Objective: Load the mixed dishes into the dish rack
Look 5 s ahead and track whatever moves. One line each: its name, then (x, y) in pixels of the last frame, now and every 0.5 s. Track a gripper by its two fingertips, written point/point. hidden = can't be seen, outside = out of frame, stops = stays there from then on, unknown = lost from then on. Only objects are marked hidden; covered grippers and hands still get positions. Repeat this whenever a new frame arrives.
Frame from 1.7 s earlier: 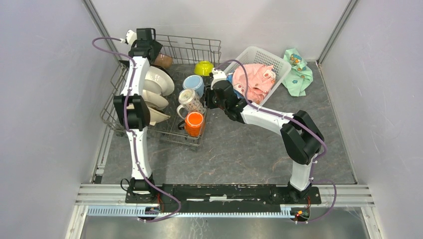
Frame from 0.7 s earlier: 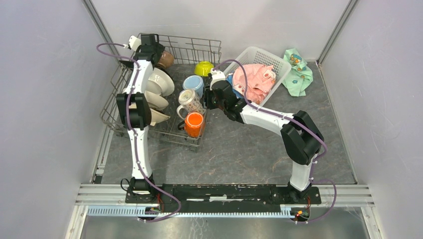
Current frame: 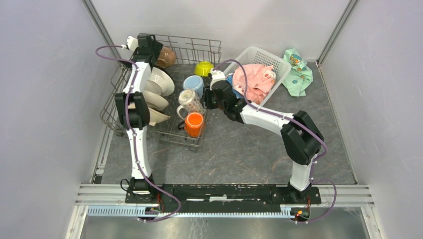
brown bowl: (166, 57) (167, 60) (168, 63) (168, 63) (167, 63) (167, 64) stops
orange mug: (194, 124) (194, 124) (194, 124) (193, 124) (193, 125) (190, 128) (187, 131) stops
left gripper: (161, 52)/(157, 59) (165, 49)/(161, 58) (169, 45)/(164, 57) (168, 47)/(162, 58) (167, 49)/(161, 59) (166, 53)/(160, 63) (166, 58)/(160, 67) (165, 58)/(160, 67) (164, 58)/(159, 66) (167, 54)/(161, 65) (171, 50)/(163, 63)
right gripper: (204, 101)/(208, 102) (204, 101)/(208, 102) (204, 101)/(208, 102) (203, 101)/(207, 103) (203, 102)/(207, 103) (200, 105)/(204, 106) (198, 108)/(202, 109) stops

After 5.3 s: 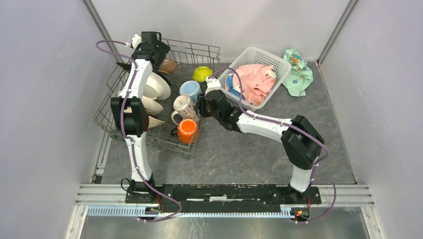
brown bowl: (167, 67) (168, 65) (168, 64) (168, 66) (168, 67) (170, 68) (172, 69) (181, 73) (186, 76) (186, 76) (178, 72)
left gripper: (170, 50)/(163, 63) (171, 56)/(165, 67) (171, 58)/(165, 68) (174, 59)/(166, 69) (176, 60)/(166, 69) (179, 64)/(168, 69) (182, 68)/(171, 69) (191, 71)/(180, 71) (199, 73)/(188, 72) (201, 71)/(189, 69) (191, 61)/(179, 62)

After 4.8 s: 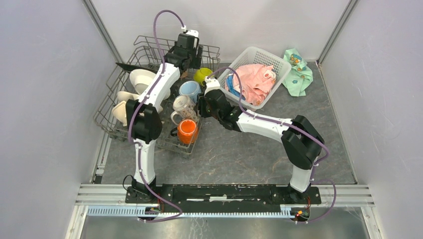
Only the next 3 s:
brown bowl: (183, 74) (172, 70) (163, 68) (158, 67) (154, 67) hidden hidden
wire dish rack: (160, 96) (156, 94) (151, 92) (149, 90) stops
yellow-green bowl: (204, 75) (198, 72) (192, 70) (187, 68) (183, 65) stops
light blue cup: (190, 90) (187, 88) (182, 86) (179, 83) (176, 81) stops
patterned white mug: (185, 108) (184, 105) (182, 102) (179, 99) (177, 96) stops
orange mug: (187, 131) (187, 127) (187, 123) (186, 119) (185, 116) stops
left gripper: (199, 67)/(187, 66) (181, 53)/(169, 58) (171, 45)/(158, 53) (174, 47)/(160, 54) (177, 51)/(164, 59) (183, 61)/(169, 70) (190, 71)/(175, 81)
right gripper: (198, 108)/(202, 110) (196, 103)/(200, 105) (192, 99)/(198, 101) (190, 94)/(195, 97) (190, 90)/(197, 93) (213, 88)/(224, 90) (235, 86)/(250, 87)

